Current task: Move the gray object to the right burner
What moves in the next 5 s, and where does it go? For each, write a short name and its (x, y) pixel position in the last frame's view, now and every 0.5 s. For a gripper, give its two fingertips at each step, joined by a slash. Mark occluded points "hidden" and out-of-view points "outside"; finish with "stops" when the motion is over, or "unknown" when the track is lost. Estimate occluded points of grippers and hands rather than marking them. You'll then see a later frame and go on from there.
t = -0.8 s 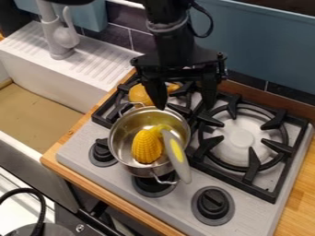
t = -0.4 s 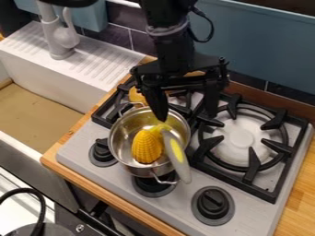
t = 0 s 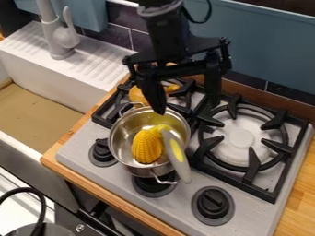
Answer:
gray and yellow spoon: (173, 149) (173, 149) (173, 149) (174, 149) (177, 150) (174, 147) (174, 133) (184, 117) (200, 109) (217, 101) (225, 105)
black robot gripper: (161, 114)/(213, 107) (155, 136)/(208, 128) (149, 157)/(204, 150) (151, 170)/(201, 164) (157, 176)/(200, 172) (165, 172)/(192, 168) (165, 158)/(191, 155) (180, 143)/(204, 139) (207, 135)/(224, 128) (233, 128)/(244, 118) (246, 132)/(256, 119)

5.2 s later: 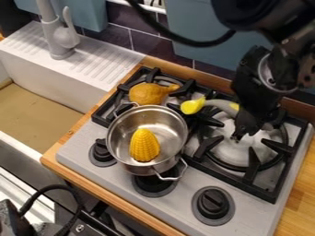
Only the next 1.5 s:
gray and yellow spoon: (227, 108) (225, 121) (229, 130) (230, 133)
black robot gripper: (250, 135)/(259, 121) (244, 150)/(258, 134) (241, 161)/(269, 135) (234, 157)/(272, 129)

